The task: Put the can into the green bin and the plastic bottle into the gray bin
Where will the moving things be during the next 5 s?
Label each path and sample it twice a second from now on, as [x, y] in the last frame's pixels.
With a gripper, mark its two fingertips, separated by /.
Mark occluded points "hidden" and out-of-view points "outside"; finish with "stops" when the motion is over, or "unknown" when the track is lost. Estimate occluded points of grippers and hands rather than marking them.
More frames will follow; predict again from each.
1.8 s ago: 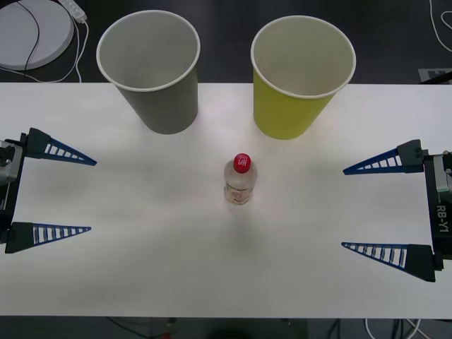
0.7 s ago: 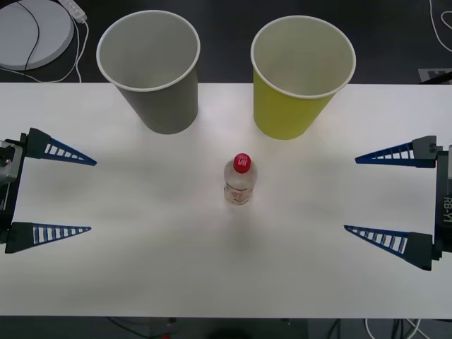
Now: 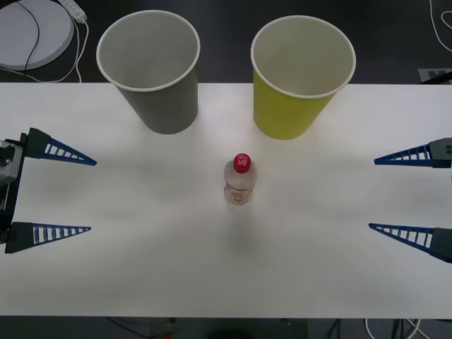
robot's right gripper: [372, 224]/[376, 165] [368, 225]/[374, 169] [352, 231]/[361, 180] [332, 228]/[343, 179] [305, 220]/[319, 173] [282, 214]/[298, 169] [261, 213]/[277, 169] [247, 202]/[263, 161] [237, 204]/[253, 162] [227, 200]/[245, 159] [218, 200]/[236, 159]

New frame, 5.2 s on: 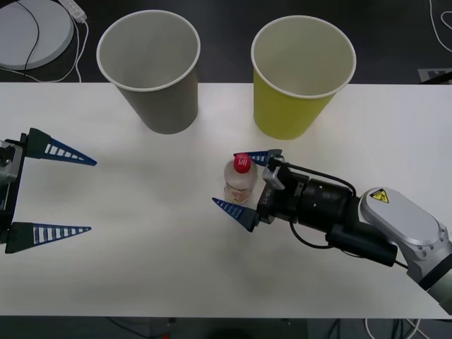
clear plastic bottle with red cap: [240, 180] [240, 180] [234, 183] [234, 182] [238, 179] [243, 175] [251, 170] [273, 159] [279, 153] [279, 148] [279, 137]
robot's right gripper: [214, 199]/[233, 159] [209, 200]/[229, 160] [216, 186]/[222, 174] [219, 186]/[224, 176] [222, 181]/[227, 171] [226, 175]/[231, 165] [233, 170]/[239, 160] [255, 157]/[260, 148] [259, 154]/[265, 144] [255, 150]/[261, 139] [255, 146]/[262, 134]

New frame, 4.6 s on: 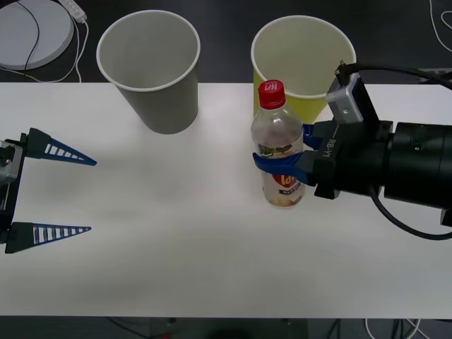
clear plastic bottle with red cap: [279, 148] [279, 135] [279, 119] [273, 85] [247, 66] [232, 44] [213, 30] [195, 17] [180, 12] [165, 7] [151, 3]
robot's right gripper: [256, 149]/[263, 138] [254, 145]/[261, 132] [257, 123]/[264, 110] [249, 94]/[255, 82] [221, 75]/[227, 63] [207, 51]/[213, 40] [191, 34]/[198, 23] [174, 18]/[182, 8] [154, 8]/outside [142, 11]/[151, 2] [137, 9]/[147, 1]

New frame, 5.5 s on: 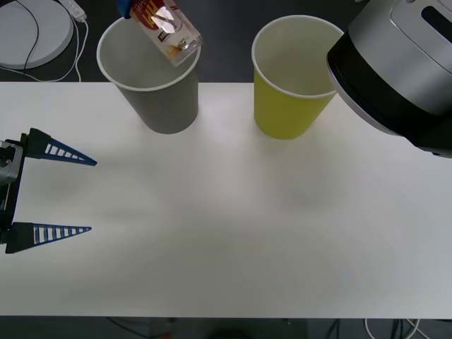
clear plastic bottle with red cap: [145, 4] [142, 3] [162, 69] [157, 65] [153, 65] stops
robot's right gripper: [132, 10]/[143, 2] [130, 9]/[141, 1] [105, 16]/outside [104, 16]/outside [102, 17]/outside [114, 18]/outside [135, 28]/outside [159, 45]/[189, 6] [183, 67]/[208, 23] [216, 99]/[237, 49] [258, 131]/[275, 76]

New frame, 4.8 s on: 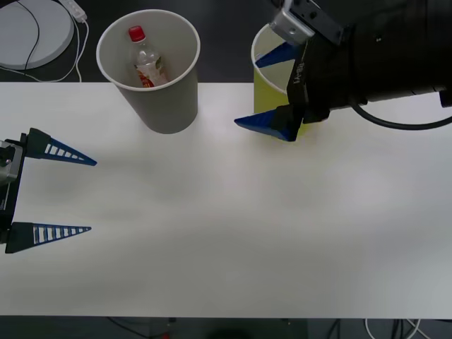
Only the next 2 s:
robot's right gripper: [240, 121]/[259, 67] [279, 148]/[295, 92] [314, 170]/[321, 113] [356, 195]/[356, 134] [378, 221]/[371, 157]

